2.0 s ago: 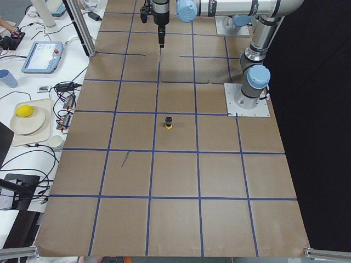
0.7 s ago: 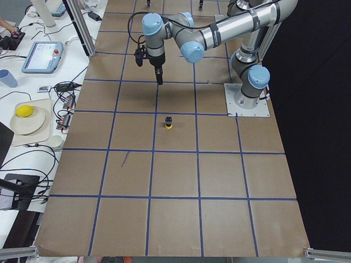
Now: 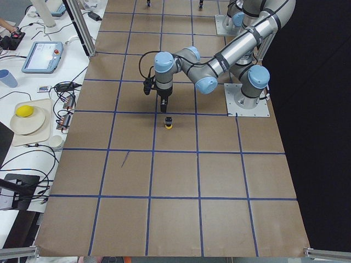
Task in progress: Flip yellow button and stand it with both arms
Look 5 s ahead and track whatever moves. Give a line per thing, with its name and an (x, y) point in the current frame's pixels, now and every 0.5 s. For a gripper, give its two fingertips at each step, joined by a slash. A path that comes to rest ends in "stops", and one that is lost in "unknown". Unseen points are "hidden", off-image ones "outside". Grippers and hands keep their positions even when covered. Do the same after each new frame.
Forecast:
robot's left gripper: (165, 116)/(167, 103) (168, 124)/(171, 111) (168, 125)/(170, 113) (168, 124)/(169, 116) (166, 121)/(167, 116) (164, 100)/(164, 94) (160, 65)/(160, 60) (160, 36)/(159, 30) (159, 20)/(159, 15) (162, 7)/(162, 2) outside

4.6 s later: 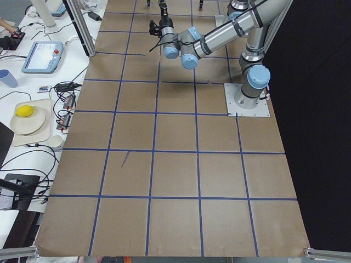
robot's left gripper: (162, 5)/(162, 0) outside outside outside outside outside outside outside (164, 0)/outside (163, 1)/outside (156, 16)/outside

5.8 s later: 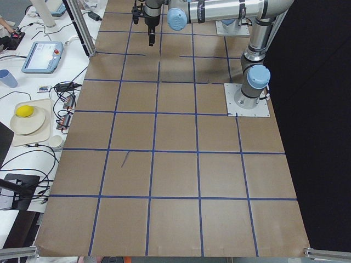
robot's left gripper: (151, 45)/(150, 33) (155, 48)/(155, 37) (162, 44)/(162, 32) stops
robot's right gripper: outside outside outside outside outside outside (173, 0)/outside outside outside outside outside

